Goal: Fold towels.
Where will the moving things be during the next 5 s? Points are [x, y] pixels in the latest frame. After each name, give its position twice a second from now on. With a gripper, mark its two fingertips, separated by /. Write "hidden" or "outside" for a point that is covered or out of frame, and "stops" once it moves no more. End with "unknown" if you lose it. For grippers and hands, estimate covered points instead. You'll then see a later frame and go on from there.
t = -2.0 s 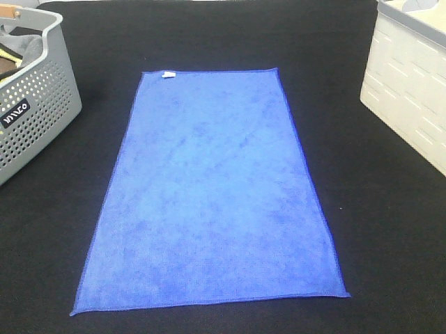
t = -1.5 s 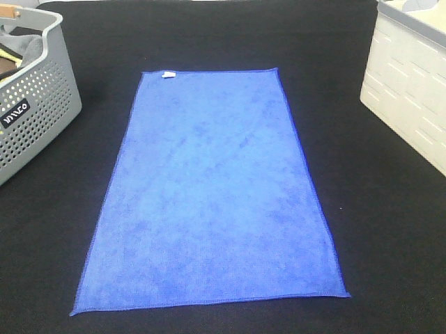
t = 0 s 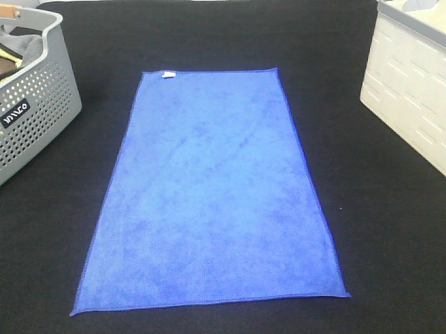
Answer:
blue towel: [210, 196] [210, 196] [210, 196] [210, 196] [210, 196] [210, 196] [210, 196] [210, 196] [210, 196] [211, 198] [209, 215]
left gripper: outside outside outside outside outside [56, 195]/[22, 219] [76, 221]/[40, 243] [109, 249]/[71, 267] [138, 241]/[111, 254] [126, 244]/[114, 251] [100, 273]/[95, 278]
right gripper: outside outside outside outside outside [383, 193]/[432, 209] [351, 210]/[395, 229] [305, 232]/[342, 253] [291, 243]/[315, 254] [309, 249]/[320, 255] [329, 274]/[334, 279]

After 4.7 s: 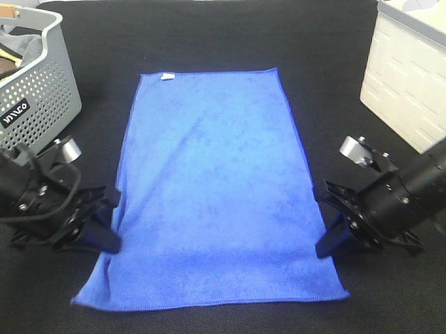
blue towel: [211, 198] [207, 224] [201, 164] [202, 139] [202, 128] [203, 128] [203, 129] [203, 129] [203, 129] [204, 129] [208, 133]
left gripper: [119, 246]/[114, 250] [88, 287]/[82, 292] [105, 184]/[100, 189] [124, 103]/[120, 107] [135, 80]/[127, 85] [141, 77]/[122, 86] [155, 81]/[118, 95] [147, 117]/[110, 133] [134, 131]/[98, 147] [140, 147]/[109, 161] [145, 156]/[129, 160]
right gripper: [318, 251]/[323, 255] [335, 283]/[339, 288] [305, 158]/[309, 162] [285, 95]/[289, 98] [273, 82]/[281, 86] [266, 81]/[284, 89] [258, 81]/[292, 94] [263, 102]/[296, 117] [271, 133]/[306, 148] [269, 140]/[300, 149] [274, 154]/[290, 153]

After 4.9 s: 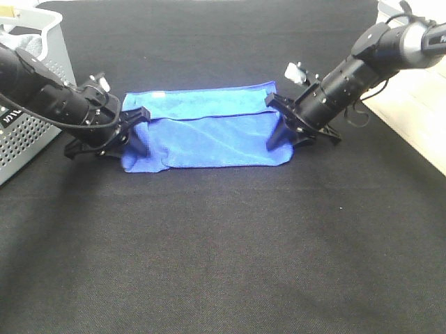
blue towel: [206, 129] [213, 144] [211, 167] [209, 146] [207, 138] [207, 138] [207, 138] [207, 139] [211, 140] [203, 134] [194, 129]
left gripper: [147, 152]/[128, 157] [139, 167]/[131, 170] [122, 195]/[115, 198] [132, 142]/[126, 145] [140, 123]/[124, 130] [144, 120]/[109, 132] [140, 117]/[94, 134] [151, 133]/[113, 153] [143, 142]/[134, 145] [151, 114]/[143, 118] [159, 86]/[151, 91]
right gripper: [268, 148]/[288, 146] [290, 170]/[296, 170] [302, 197]/[308, 198] [291, 145]/[296, 146] [279, 126]/[295, 130] [272, 126]/[305, 136] [268, 127]/[307, 141] [269, 127]/[307, 141] [273, 127]/[311, 140] [278, 119]/[320, 132] [284, 111]/[328, 123]

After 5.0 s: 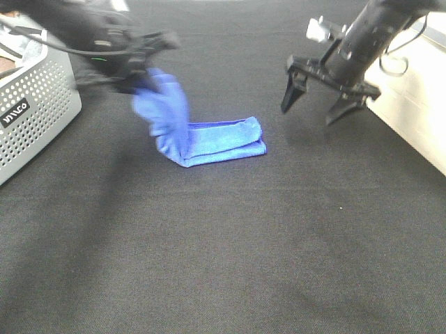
blue towel: [194, 129] [215, 134] [220, 138] stops
left gripper: [159, 86]/[151, 91] [240, 100]/[209, 113] [242, 72]/[201, 94] [173, 2]/[132, 20] [160, 0]/[124, 18] [160, 1]/[124, 19] [152, 11]/[111, 24] [110, 14]/[62, 18] [61, 19]/[10, 29] outside outside
right gripper: [284, 111]/[328, 123] [287, 89]/[333, 102] [278, 77]/[322, 93] [208, 53]/[238, 87] [184, 105]/[214, 133] [222, 112]/[250, 138] [243, 103]/[274, 124] [280, 72]/[324, 85] [340, 79]/[384, 87] [418, 150]/[443, 174] outside

